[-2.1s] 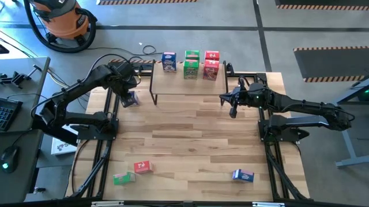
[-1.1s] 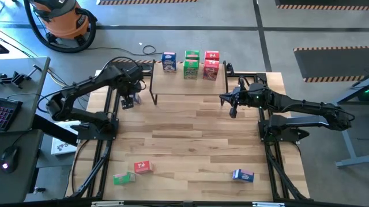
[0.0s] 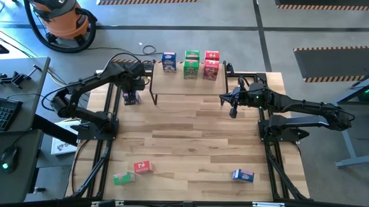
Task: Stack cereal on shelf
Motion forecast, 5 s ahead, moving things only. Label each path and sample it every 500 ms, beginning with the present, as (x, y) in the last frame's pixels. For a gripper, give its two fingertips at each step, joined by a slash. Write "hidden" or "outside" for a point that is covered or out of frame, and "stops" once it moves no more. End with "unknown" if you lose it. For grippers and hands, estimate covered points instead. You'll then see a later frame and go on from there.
blue cereal box: (132, 98) (133, 98) (131, 89) (141, 65) (157, 61) (163, 65) (168, 68) (172, 71) (172, 68) (169, 70) (167, 73)
robot's left gripper: (132, 89)/(132, 98) (131, 90)/(131, 97) (126, 82)/(127, 88) (131, 60)/(133, 66) (154, 61)/(154, 68) (165, 68)/(165, 74) (166, 68)/(166, 74) (168, 66)/(168, 72) (167, 63)/(168, 69) (165, 66)/(166, 73) (164, 62)/(166, 73)

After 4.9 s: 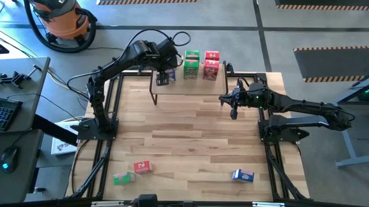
robot's left gripper: (165, 63)/(166, 74) (156, 59)/(159, 69) (170, 83)/(170, 83) (170, 81)/(170, 81) (168, 75)/(168, 75) (154, 71)/(154, 71) (158, 64)/(158, 64) (161, 63)/(161, 63) (155, 65)/(155, 65) (161, 88)/(161, 88) (161, 114)/(161, 114)
robot's right gripper: (219, 98)/(219, 98) (219, 98)/(219, 98) (219, 99)/(219, 99) (219, 98)/(219, 98) (219, 98)/(219, 98) (219, 98)/(219, 98) (219, 98)/(219, 98) (219, 98)/(219, 98) (219, 98)/(219, 98) (210, 107)/(210, 107) (202, 114)/(202, 114)

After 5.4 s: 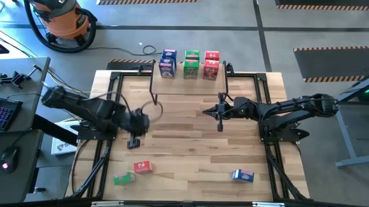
red cereal box: (144, 167) (144, 167) hidden hidden hidden (143, 166) (152, 167) (158, 165) (164, 161) (170, 158) (168, 158)
robot's left gripper: (147, 134)/(147, 134) (141, 154)/(141, 162) (140, 159)/(141, 170) (141, 160)/(142, 170) (142, 156)/(142, 166) (131, 160)/(131, 164) (149, 162)/(149, 162) (146, 175)/(146, 175) (162, 167)/(162, 167) (171, 164)/(171, 164) (164, 171)/(164, 171)
robot's right gripper: (202, 112)/(202, 112) (202, 113)/(202, 113) (202, 116)/(202, 116) (202, 117)/(202, 117) (202, 117)/(202, 117) (202, 117)/(202, 117) (202, 121)/(202, 121) (192, 138)/(192, 132) (192, 142)/(192, 135) (182, 153)/(185, 142) (167, 165)/(170, 153)

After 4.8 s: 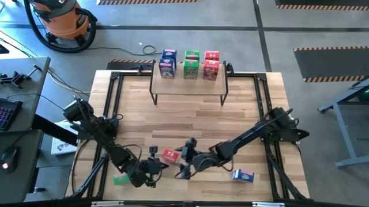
red cereal box: (171, 156) (166, 158) (166, 158) (166, 157) (166, 160) (174, 147) (201, 105) (212, 81) stops
robot's left gripper: (169, 166)/(169, 166) (158, 172)/(158, 172) (152, 170)/(152, 170) (154, 161)/(154, 161) (154, 154)/(154, 154) (156, 150)/(156, 150) (174, 149)/(174, 149) (179, 125)/(179, 125) (176, 105)/(176, 105) stops
robot's right gripper: (172, 163)/(175, 151) (165, 164)/(168, 152) (164, 163)/(167, 151) (164, 160)/(166, 149) (164, 162)/(165, 156) (170, 156)/(169, 148) (201, 107)/(200, 100) (211, 85)/(210, 78) (210, 82)/(209, 75) stops

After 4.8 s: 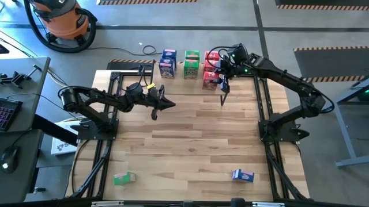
robot's right gripper: (211, 81)/(211, 76) (211, 80)/(212, 74) (211, 81)/(213, 73) (217, 80)/(219, 72) (216, 86)/(216, 85) (217, 84)/(218, 84) (218, 83)/(218, 83) (216, 83)/(216, 83) (215, 101)/(215, 101) (234, 138)/(235, 133) (242, 173)/(247, 162)

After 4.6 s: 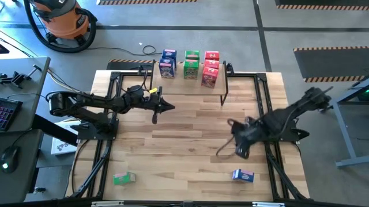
blue cereal box: (243, 176) (243, 176) (243, 176) (243, 176) (243, 176) hidden (195, 129) (190, 115) (190, 116) (188, 116) (182, 106)
robot's left gripper: (175, 108)/(175, 108) (175, 109)/(175, 109) (175, 117)/(175, 117) (175, 117)/(175, 117) (174, 119)/(174, 119) (164, 118)/(164, 118) (163, 119)/(163, 119) (171, 112)/(170, 116) (181, 114)/(180, 118) (182, 111)/(181, 119) (173, 107)/(173, 115)
robot's right gripper: (236, 145)/(238, 138) (243, 178)/(248, 168) (243, 181)/(247, 170) (243, 180)/(246, 169) (244, 181)/(247, 171) (233, 172)/(234, 166) (200, 131)/(200, 125) (194, 115)/(194, 110) (194, 115)/(194, 110) (194, 115)/(193, 110) (190, 112)/(190, 106)

